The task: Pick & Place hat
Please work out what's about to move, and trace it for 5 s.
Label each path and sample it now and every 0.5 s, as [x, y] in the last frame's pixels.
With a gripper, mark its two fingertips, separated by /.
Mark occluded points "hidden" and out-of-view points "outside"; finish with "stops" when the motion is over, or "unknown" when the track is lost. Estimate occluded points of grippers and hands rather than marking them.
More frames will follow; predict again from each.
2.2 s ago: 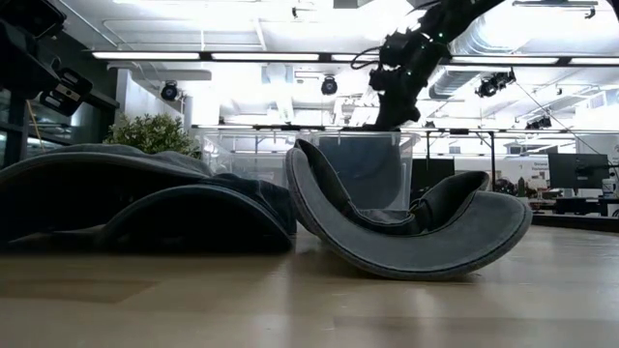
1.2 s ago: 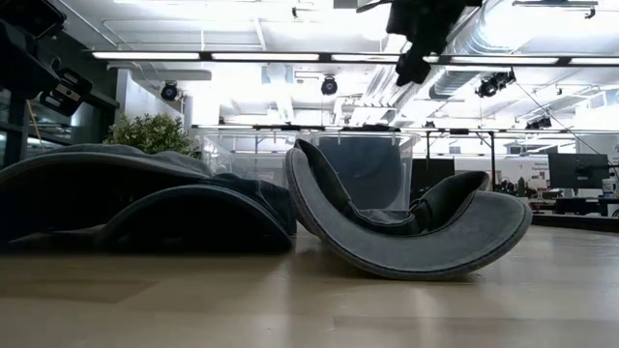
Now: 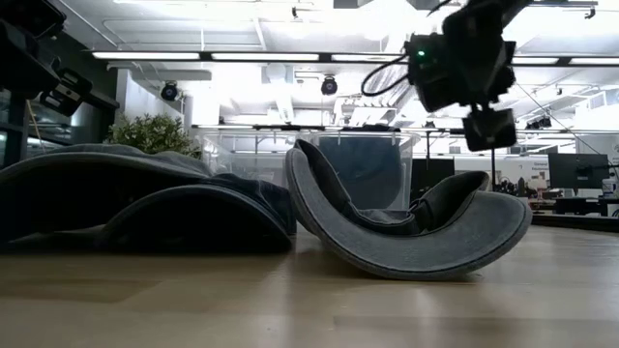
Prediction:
gray baseball cap: [407, 215] [407, 215] [407, 215] [407, 215] [407, 215] [407, 215] [407, 215] [412, 188] [417, 162] [413, 130] [373, 75]
robot's right gripper: [476, 94]/[484, 134] [508, 100]/[522, 143] [497, 113]/[517, 153] [486, 138]/[520, 169] [470, 160]/[503, 190] [431, 194]/[466, 226] [416, 207]/[451, 240] [434, 223]/[443, 233] [406, 158]/[406, 158] [409, 53]/[409, 53] [383, 28]/[383, 28]

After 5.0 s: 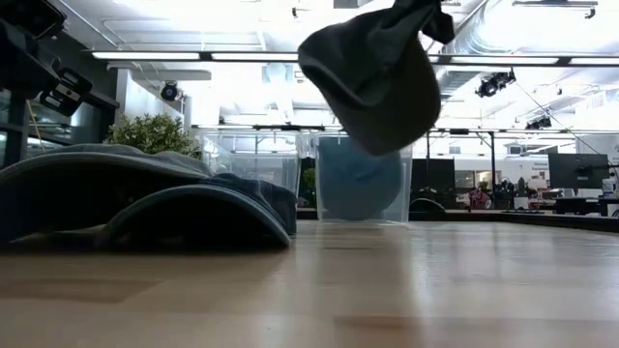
gray baseball cap: [373, 75] [353, 85] [355, 85] [355, 86] [357, 87] [353, 85] [332, 66] [317, 52] [316, 49] [323, 50] [331, 51]
robot's left gripper: [47, 84]/[47, 84] [47, 84]/[47, 84] [54, 86]/[54, 86] [118, 89]/[118, 89] [142, 30]/[142, 29] [141, 31]/[141, 31] [143, 26]/[143, 25] [160, 28]/[162, 17] [211, 5]/outside [263, 43]/[267, 32] [290, 44]/[296, 35]
robot's right gripper: [383, 28]/[383, 28] [363, 36]/[363, 36] [366, 35]/[366, 35] [366, 36]/[366, 36] [366, 36]/[366, 36] [365, 36]/[365, 36] [350, 16]/[350, 16] [340, 4]/[340, 4] [338, 2]/[338, 2] [344, 6]/[344, 6] [348, 5]/[348, 5]

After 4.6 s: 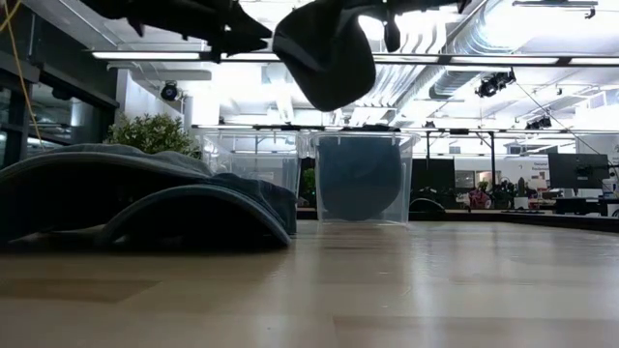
gray baseball cap: [325, 50] [333, 51] [335, 47] [335, 48] [335, 50] [335, 52] [291, 74] [270, 78] [267, 90] [273, 112] [270, 128]
robot's left gripper: [268, 46]/[273, 35] [295, 47]/[300, 38] [313, 45]/[319, 36] [315, 43]/[315, 43] [314, 46]/[314, 46] [310, 54]/[310, 54] [287, 60]/[287, 60] [268, 68]/[268, 68] [273, 64]/[273, 64] [272, 92]/[272, 92] [267, 111]/[267, 111]
robot's right gripper: [345, 6]/[345, 6] [348, 4]/[348, 4] outside outside [354, 1]/[354, 1] outside outside/[361, 13] [373, 3]/[371, 24] [386, 30]/[388, 49] [387, 39]/[390, 56] [388, 46]/[392, 62]

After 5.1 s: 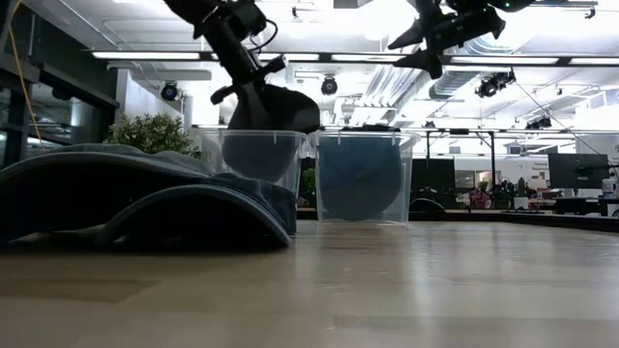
gray baseball cap: [269, 131] [265, 148] [266, 152] [267, 156] [268, 159] [268, 158] [264, 166] stops
robot's left gripper: [268, 114]/[268, 114] [264, 131]/[264, 131] [255, 142]/[255, 142] [256, 150]/[259, 148] [265, 124]/[277, 119] [265, 119]/[276, 114] [254, 125]/[267, 121] [255, 101]/[266, 97] [230, 78]/[242, 72] [199, 65]/[214, 58] [149, 75]/[158, 69]
robot's right gripper: [388, 47]/[393, 63] [389, 51]/[394, 66] [389, 52]/[395, 67] [389, 52]/[395, 67] [390, 56]/[396, 70] [390, 56]/[396, 70] [390, 56]/[396, 71] [391, 56]/[396, 72] [390, 46]/[392, 64] [384, 37]/[383, 56] [375, 30]/[373, 51]

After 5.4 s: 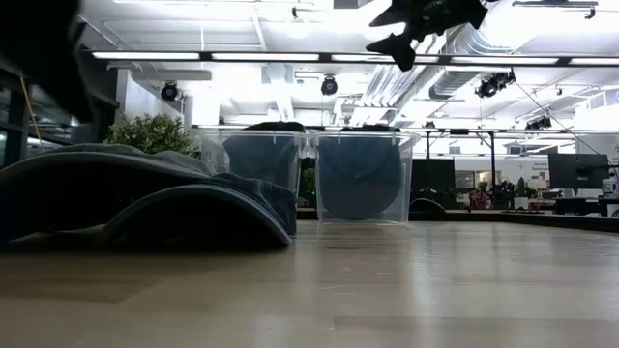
gray baseball cap: [95, 191] [107, 182] [120, 174] [135, 167] [153, 163] [172, 160] [216, 125] [278, 69] [300, 16] [293, 15] [309, 18]
blue denim cap: [199, 215] [199, 215] [199, 215] [202, 214] [208, 214] [215, 214] [237, 213] [270, 213] [277, 213] stops
robot's left gripper: [83, 116]/[81, 117] [61, 131]/[43, 139] [61, 159]/[30, 176] [83, 159]/[67, 181] [127, 152]/[120, 173] [120, 140]/[120, 141] [172, 42]/[172, 42] outside outside outside outside
robot's right gripper: [369, 25]/[366, 46] [364, 27]/[362, 47] [364, 30]/[362, 50] [364, 30]/[363, 51] [364, 30]/[363, 51] [365, 31]/[363, 51] [365, 30]/[363, 51] [367, 16]/[363, 40] [372, 1]/[365, 24] [379, 7]/[374, 30] [380, 6]/[374, 29]

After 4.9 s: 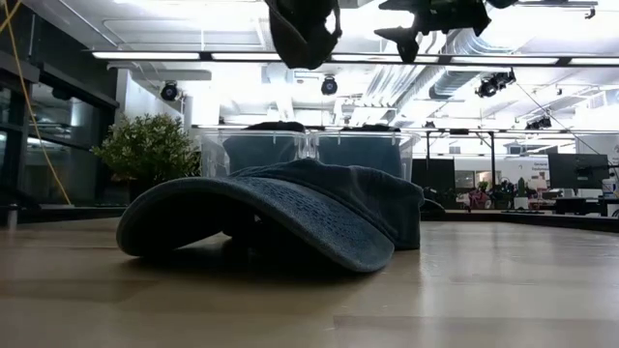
gray baseball cap: [302, 15] [337, 32] [362, 44] [348, 32] [335, 21] [331, 10] [331, 9] [333, 15] [335, 23] [337, 23] [340, 23]
robot's left gripper: outside [316, 14]/[316, 14] [320, 32]/[320, 32] [300, 25]/[300, 25] [295, 26]/[295, 26] [292, 33]/[292, 33] [292, 33]/[292, 33] [294, 38]/[294, 38] [296, 45]/[296, 45] stops
robot's right gripper: [380, 7]/[374, 29] [388, 21]/[386, 41] [404, 5]/[402, 24] [404, 20]/[408, 37] [369, 19]/[373, 37] [383, 8]/[389, 19] [367, 7]/[371, 13] outside/[375, 6] outside/[368, 9] [355, 18]/[361, 26] [349, 26]/[354, 34]

